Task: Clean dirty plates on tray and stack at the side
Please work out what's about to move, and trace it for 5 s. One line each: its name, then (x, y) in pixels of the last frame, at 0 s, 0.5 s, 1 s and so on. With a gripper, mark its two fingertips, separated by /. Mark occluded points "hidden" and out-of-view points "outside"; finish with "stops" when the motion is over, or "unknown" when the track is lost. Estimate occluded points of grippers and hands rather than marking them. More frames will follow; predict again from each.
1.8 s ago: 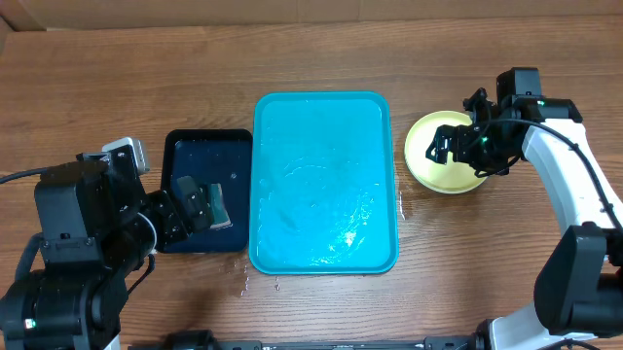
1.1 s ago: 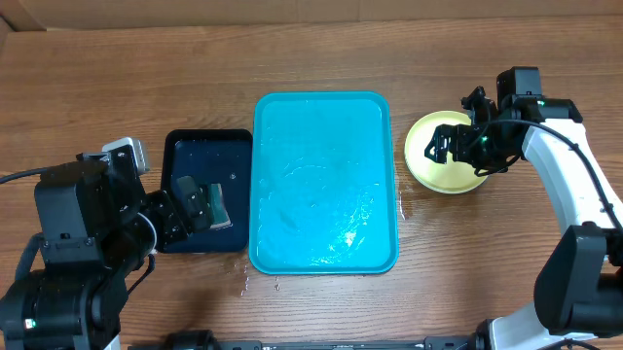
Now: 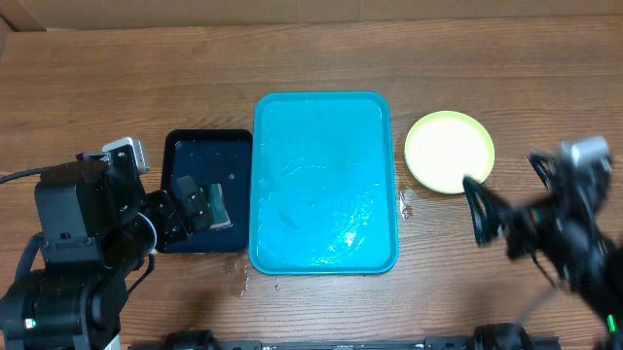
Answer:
robot's left gripper: (151, 203)/(207, 184) (151, 203)/(207, 184) (151, 203)/(207, 184) (151, 203)/(207, 184) (151, 203)/(207, 184) (151, 203)/(207, 184) (151, 203)/(207, 184) (151, 203)/(207, 184) (151, 203)/(207, 184) (149, 215)/(206, 197) (159, 258)/(214, 243)
robot's right gripper: (457, 172)/(521, 149) (473, 253)/(546, 223) (453, 217)/(521, 188) (459, 196)/(521, 178) (445, 200)/(495, 193) stops

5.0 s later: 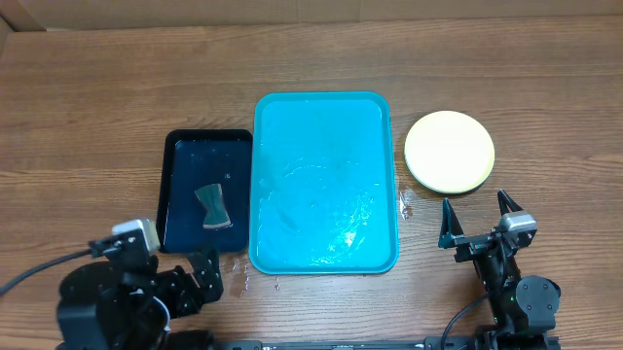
robot's left gripper: (159, 258)/(214, 243) (179, 269)/(228, 256) (148, 190)/(207, 196) (144, 189)/(207, 204) (153, 188)/(209, 195) (163, 198)/(213, 194) (156, 211)/(208, 202) stops

